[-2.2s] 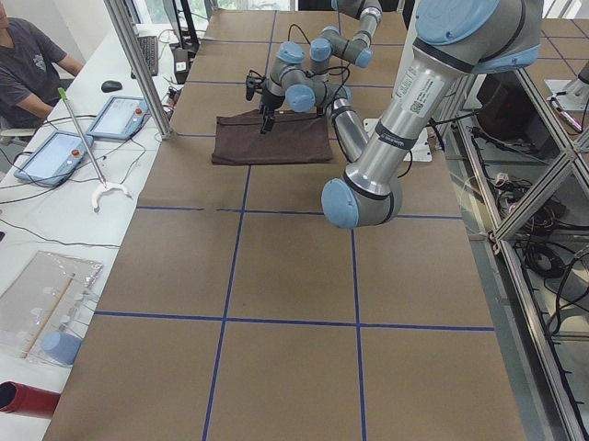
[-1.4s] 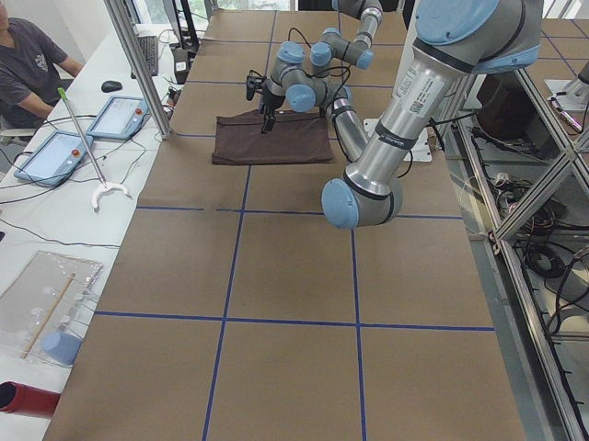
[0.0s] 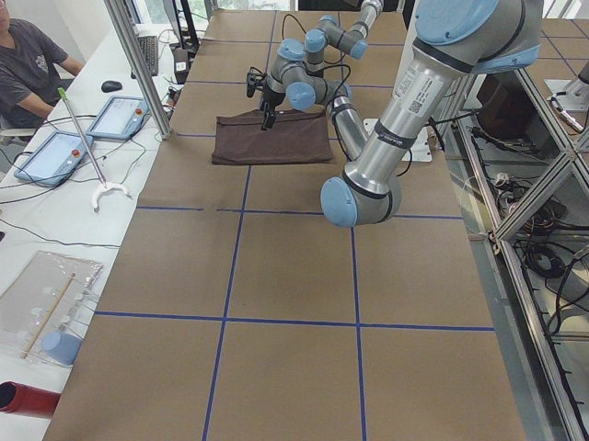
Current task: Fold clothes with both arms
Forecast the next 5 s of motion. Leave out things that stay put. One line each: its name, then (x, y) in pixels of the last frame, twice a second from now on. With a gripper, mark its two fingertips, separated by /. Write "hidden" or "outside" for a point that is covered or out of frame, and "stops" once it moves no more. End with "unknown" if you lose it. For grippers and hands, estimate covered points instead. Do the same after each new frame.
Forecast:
robot's right gripper: (317, 103)/(315, 89) (310, 108)/(307, 95) (313, 118)/(310, 104) (316, 119)/(313, 105) (317, 119)/(314, 105) (316, 117)/(314, 103) (314, 114)/(311, 100) (309, 109)/(307, 95) (302, 105)/(301, 91) (296, 98)/(294, 84) (285, 93)/(283, 80)

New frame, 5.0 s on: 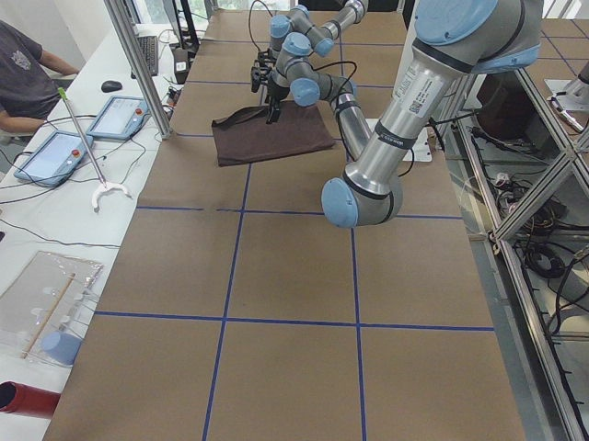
robot's right gripper: (285, 94)/(282, 81) (268, 108)/(266, 96) (261, 116)/(259, 103) (261, 116)/(258, 103) (252, 107)/(250, 93) (240, 97)/(239, 84) (237, 113)/(235, 100) (237, 127)/(234, 113) (233, 122)/(231, 108) (226, 109)/(224, 95) (221, 103)/(220, 89)

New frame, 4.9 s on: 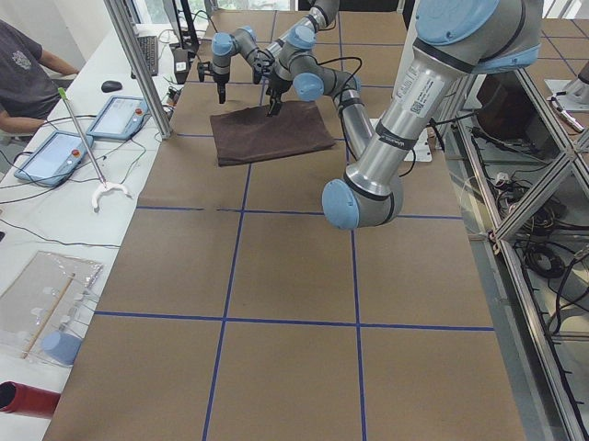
robot's left gripper: (268, 116)/(268, 96) (281, 123)/(279, 103) (317, 139)/(310, 122) (331, 149)/(322, 134) (331, 151)/(322, 135) (332, 149)/(324, 134) (335, 149)/(327, 135) (336, 148)/(329, 136) (333, 144)/(333, 142) (331, 141)/(331, 140) (329, 144)/(328, 143)
robot's right gripper: (222, 104)/(221, 89) (226, 100)/(224, 88) (251, 89)/(249, 79) (259, 84)/(258, 74) (260, 84)/(258, 74) (260, 84)/(258, 75) (259, 84)/(258, 75) (259, 84)/(258, 74) (259, 84)/(258, 74) (261, 84)/(260, 74) (279, 91)/(283, 82)

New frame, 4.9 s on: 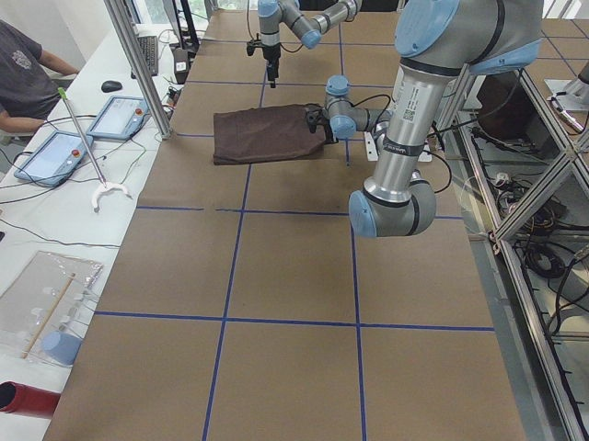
robot's right gripper: (274, 89)/(277, 79) (295, 103)/(304, 94) (310, 115)/(323, 107) (318, 119)/(331, 111) (320, 120)/(333, 112) (322, 122)/(335, 114) (323, 123)/(335, 115) (324, 123)/(334, 115) (323, 122)/(332, 116) (324, 121)/(329, 118) (325, 120)/(325, 119)

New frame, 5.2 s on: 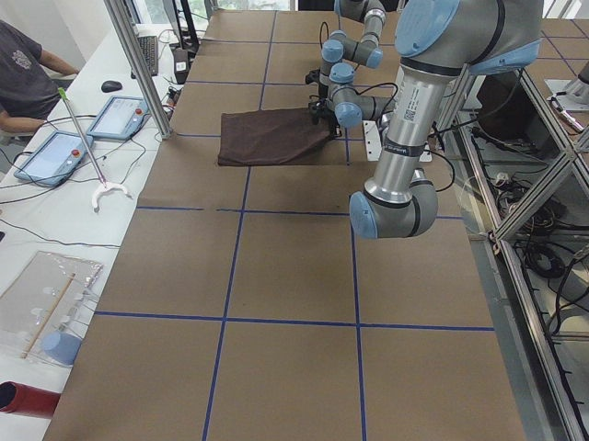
robot's left gripper: (332, 139)/(332, 138) (341, 136)/(340, 136) (361, 133)/(361, 132) (342, 133)/(342, 132) (305, 140)/(305, 140) (285, 149)/(285, 148) (246, 164)/(244, 159) (219, 181)/(216, 163) (204, 195)/(206, 176) (178, 253)/(195, 231) (191, 312)/(214, 285)
robot's right gripper: (324, 119)/(324, 119) (329, 114)/(329, 114) (345, 111)/(346, 110) (320, 106)/(320, 106) (280, 109)/(280, 109) (266, 116)/(267, 116) (245, 121)/(252, 119) (224, 109)/(239, 104) (220, 65)/(231, 59) (251, 23)/(254, 15) (284, 10)/(284, 3)

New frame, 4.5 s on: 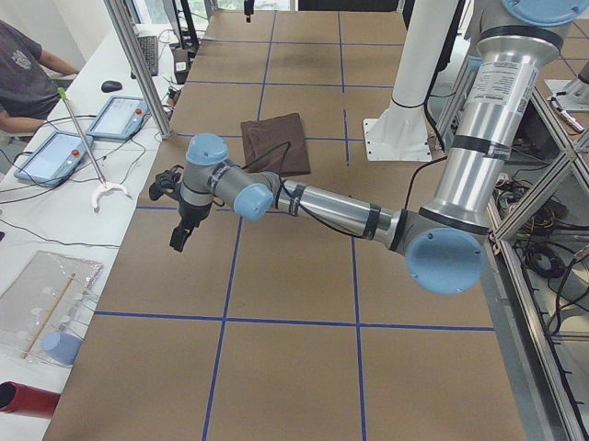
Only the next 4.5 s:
robot's left gripper: (180, 247)/(195, 225) (189, 310)/(212, 283) (217, 337)/(235, 307) (234, 314)/(244, 282) (236, 311)/(245, 279) (236, 310)/(244, 279) (236, 311)/(245, 279) (236, 310)/(244, 279) (236, 308)/(245, 277) (245, 306)/(251, 274)
robot's right gripper: (248, 25)/(251, 17) (283, 11)/(282, 3) (288, 9)/(287, 1) (289, 9)/(289, 1) (297, 10)/(297, 2) (301, 5)/outside stops

